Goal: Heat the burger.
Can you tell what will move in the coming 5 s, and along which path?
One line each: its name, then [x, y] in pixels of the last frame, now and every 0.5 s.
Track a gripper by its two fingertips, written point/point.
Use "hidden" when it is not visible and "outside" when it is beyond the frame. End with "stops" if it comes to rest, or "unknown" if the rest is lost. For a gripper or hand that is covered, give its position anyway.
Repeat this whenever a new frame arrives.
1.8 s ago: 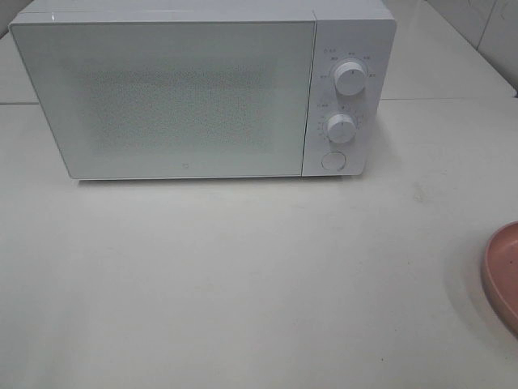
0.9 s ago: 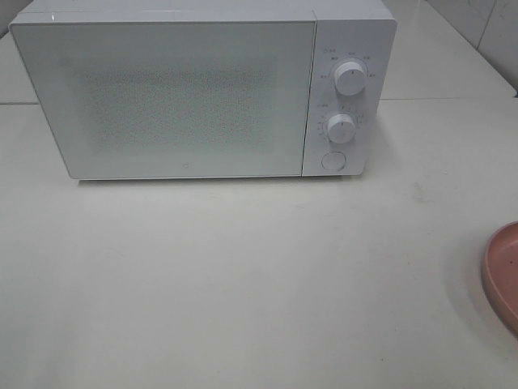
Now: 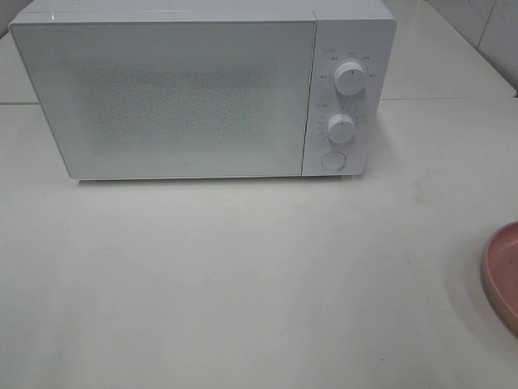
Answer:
black robot gripper: outside outside outside [472, 75]/[481, 72] [439, 95]/[447, 94] [406, 114]/[414, 116] [377, 134]/[385, 137] [369, 154]/[377, 159] [382, 150]/[391, 154] [389, 154]/[397, 159] [385, 174]/[392, 183]

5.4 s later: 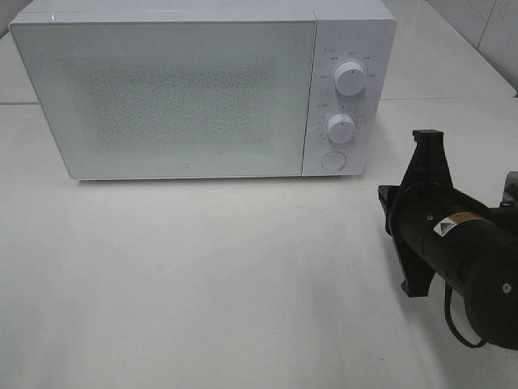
white microwave door: [172, 100] [172, 100] [172, 100] [172, 100] [172, 100] [172, 100] [172, 100] [172, 102] [163, 123] [145, 147] [98, 181]
black robot gripper: [382, 190]/[387, 203] [351, 182]/[355, 195] [336, 169]/[338, 180] [333, 160]/[334, 170] [332, 158]/[332, 168] [331, 158]/[332, 168] stops

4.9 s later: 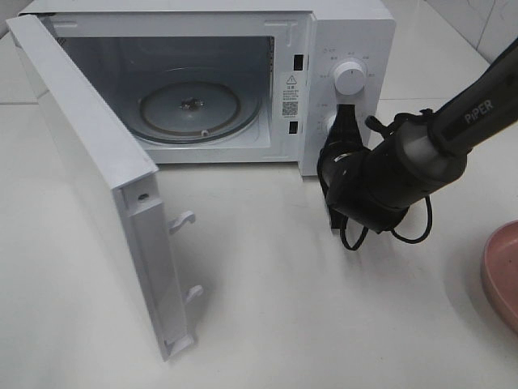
white microwave door: [104, 177] [74, 199] stops
black robot gripper: [329, 156]/[330, 165] [330, 154]/[331, 164] [326, 170]/[328, 178] [321, 185]/[325, 193] [330, 206]/[337, 211] [394, 245]/[414, 243] [442, 254]/[472, 249] [480, 255]/[516, 248] [471, 262]/[516, 251] [463, 292]/[516, 274] [475, 297]/[516, 281]

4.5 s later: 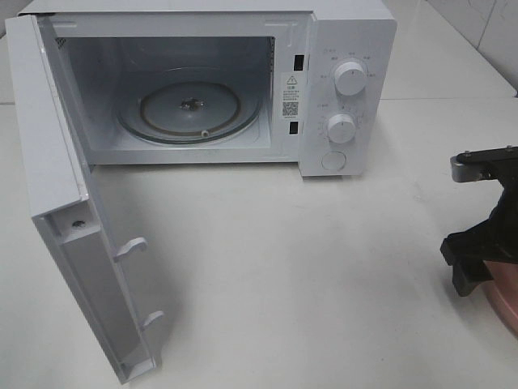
pink plate: [516, 285] [516, 285] [516, 285] [516, 285] [516, 281] [516, 277] hidden hidden hidden [516, 233] [516, 236]
black robot gripper: [463, 292]/[516, 274] [475, 297]/[516, 281] [486, 302]/[513, 289] [497, 307]/[512, 296] [503, 309]/[512, 301] [507, 304]/[515, 296] [513, 289]/[516, 281] [510, 282]/[516, 274] [507, 275]/[515, 267] [496, 274]/[504, 266] [481, 285]/[487, 275]

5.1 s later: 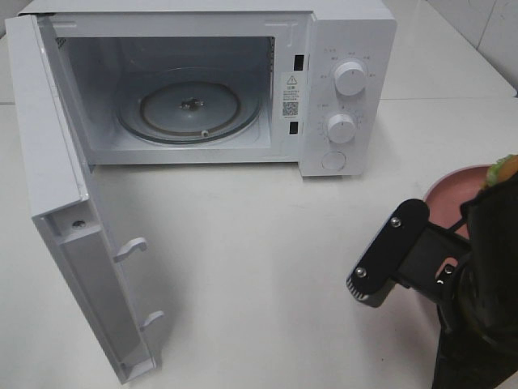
pink plate: [515, 237] [463, 238] [411, 240] [373, 241] [335, 243] [325, 230] [322, 205] [314, 205] [306, 197] [286, 185] [263, 173]
burger: [516, 201] [463, 203] [409, 204] [364, 202] [319, 200] [304, 188] [303, 163] [295, 165] [290, 157] [273, 145] [251, 134]
black robot gripper: [478, 287]/[483, 276] [451, 293]/[455, 282] [425, 300]/[427, 287] [402, 297]/[404, 284] [379, 294]/[381, 281] [371, 278]/[374, 265] [369, 248]/[372, 236] [363, 245]/[366, 234] [357, 235]/[360, 223] [334, 221]/[336, 210] [305, 207]/[307, 196]

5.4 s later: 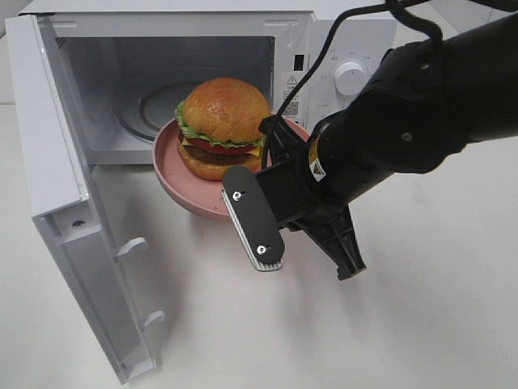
pink plate: [235, 167] [215, 151] [196, 135] [191, 123] [187, 110] [183, 105] [181, 107] [178, 109] [176, 113] stops
burger: [223, 129] [207, 114] [190, 99] [182, 87] [175, 76] [172, 72] [172, 73] [172, 75] [169, 81] stops
black robot gripper: [271, 201]/[274, 190] [245, 183]/[247, 173] [219, 165]/[220, 156] [205, 152]/[206, 143] [195, 139]/[196, 130] [190, 134]/[191, 125] [189, 135]/[190, 126] [187, 136]/[188, 128] [185, 140]/[186, 125] [185, 149]/[187, 102] [185, 160]/[189, 84]

